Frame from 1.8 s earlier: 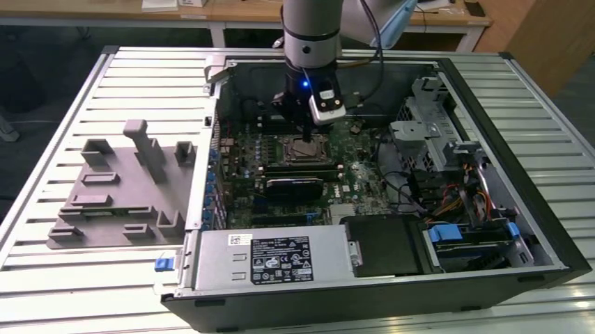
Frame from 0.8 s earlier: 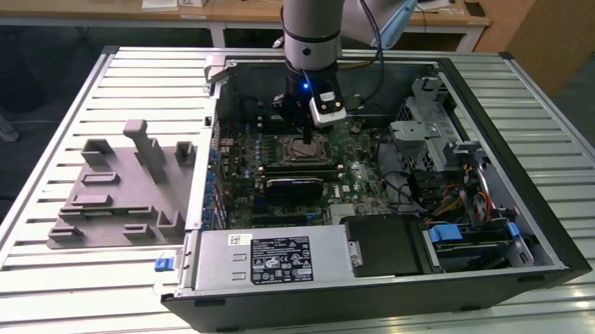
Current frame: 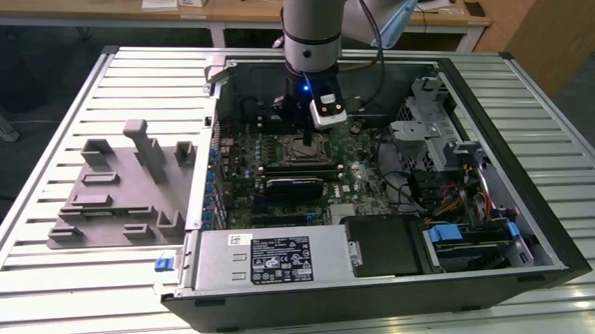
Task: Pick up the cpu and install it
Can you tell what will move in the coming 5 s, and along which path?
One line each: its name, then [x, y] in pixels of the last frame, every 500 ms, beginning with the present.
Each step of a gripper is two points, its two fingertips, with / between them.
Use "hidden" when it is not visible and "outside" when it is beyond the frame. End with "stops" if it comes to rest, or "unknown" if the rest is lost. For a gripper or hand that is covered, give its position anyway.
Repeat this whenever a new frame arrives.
gripper: [308, 146]/[308, 146] [308, 148]/[308, 148] [309, 151]/[308, 151] [309, 152]/[308, 152] [309, 151]/[309, 151] [309, 153]/[309, 152] [309, 154]/[309, 154] [309, 155]/[309, 155] [308, 159]/[308, 159] stops

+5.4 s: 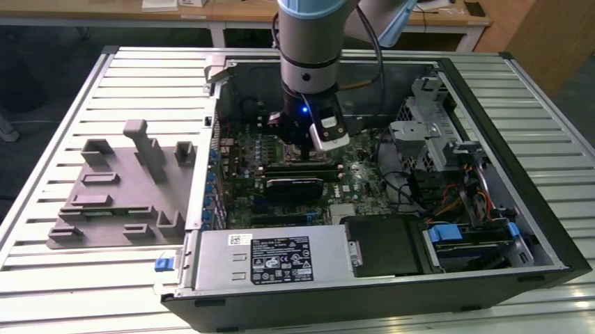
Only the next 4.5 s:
gripper: [305, 159]/[305, 159] [305, 160]/[304, 160] [303, 161]/[303, 161] [303, 161]/[303, 161] [301, 162]/[301, 162] [299, 164]/[298, 164] [297, 164]/[297, 164] [295, 165]/[295, 165] stops

